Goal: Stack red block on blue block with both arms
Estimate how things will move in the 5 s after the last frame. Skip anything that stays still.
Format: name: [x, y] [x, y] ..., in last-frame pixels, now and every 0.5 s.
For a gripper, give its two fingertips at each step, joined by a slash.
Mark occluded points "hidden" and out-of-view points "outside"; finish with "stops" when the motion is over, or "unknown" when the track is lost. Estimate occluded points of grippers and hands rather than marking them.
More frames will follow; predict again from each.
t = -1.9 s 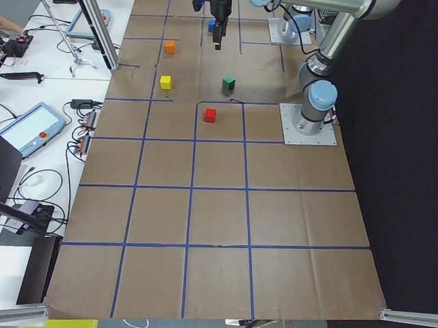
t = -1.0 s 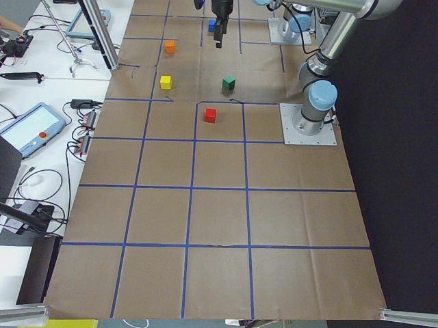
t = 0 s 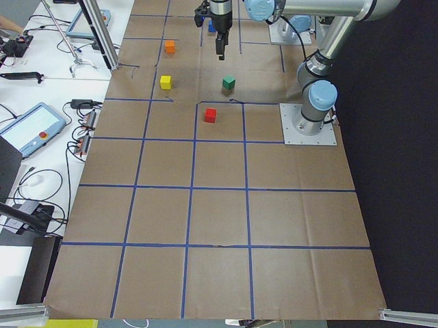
red block: [210, 115] [210, 115] [210, 115] [210, 115] [210, 115] [210, 115] [210, 115] [210, 115] [210, 115] [204, 97] [196, 72]
robot's left gripper: [222, 61]/[225, 47] [217, 80]/[220, 66] [210, 97]/[214, 83] [204, 108]/[209, 94] [207, 121]/[211, 107] [207, 126]/[211, 112] [207, 126]/[211, 111] [208, 126]/[211, 112] [210, 125]/[212, 115] [204, 111]/[205, 103] [194, 79]/[195, 72]

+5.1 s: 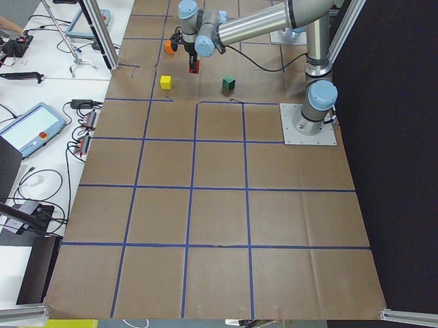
robot's left gripper: [193, 74]/[193, 67] [190, 69]/[191, 62] [195, 70]/[195, 64] [196, 71]/[197, 64] [194, 64]/[194, 54] [194, 49]/[194, 37] [203, 45]/[206, 31] [215, 48]/[217, 34] [218, 50]/[220, 37] stops
robot's right gripper: outside outside outside outside outside outside outside [206, 1]/outside [205, 18]/[205, 9] [198, 34]/[199, 25] [192, 52]/[194, 41]

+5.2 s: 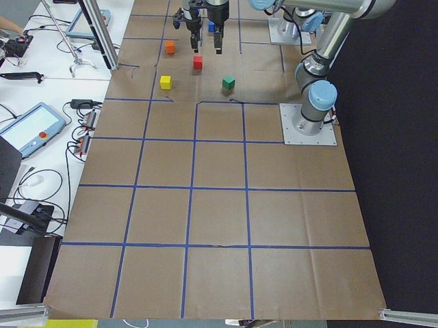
red block: [198, 63] [198, 63] [198, 63] [198, 63] [199, 62] [199, 62] [193, 47] hidden hidden hidden hidden
robot's right gripper: [194, 56]/[195, 45] [195, 63]/[197, 52] [195, 67]/[197, 58] [192, 70]/[195, 61] [192, 69]/[194, 62] [194, 68]/[195, 63] [188, 55]/[190, 49] [183, 37]/[186, 31] [189, 20]/[190, 14] [202, 5]/outside [208, 9]/[208, 4]

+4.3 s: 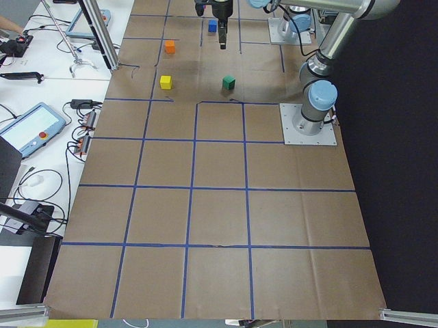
robot's right gripper: [196, 10]/[197, 4] [206, 6]/[207, 1] [207, 13]/[207, 8] [205, 20]/[206, 15] [204, 23]/[204, 18] [204, 24]/[204, 19] stops

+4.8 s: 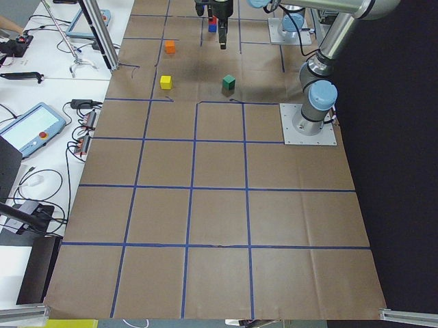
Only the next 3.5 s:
robot's left gripper: [223, 50]/[223, 36] [223, 50]/[223, 36] [223, 50]/[223, 36] [223, 50]/[223, 36] [224, 49]/[224, 36] [224, 50]/[224, 36] [220, 51]/[220, 38] [213, 54]/[213, 41]
robot's right gripper: [206, 26]/[206, 20] [206, 25]/[206, 17] [204, 12]/[204, 3] outside stops

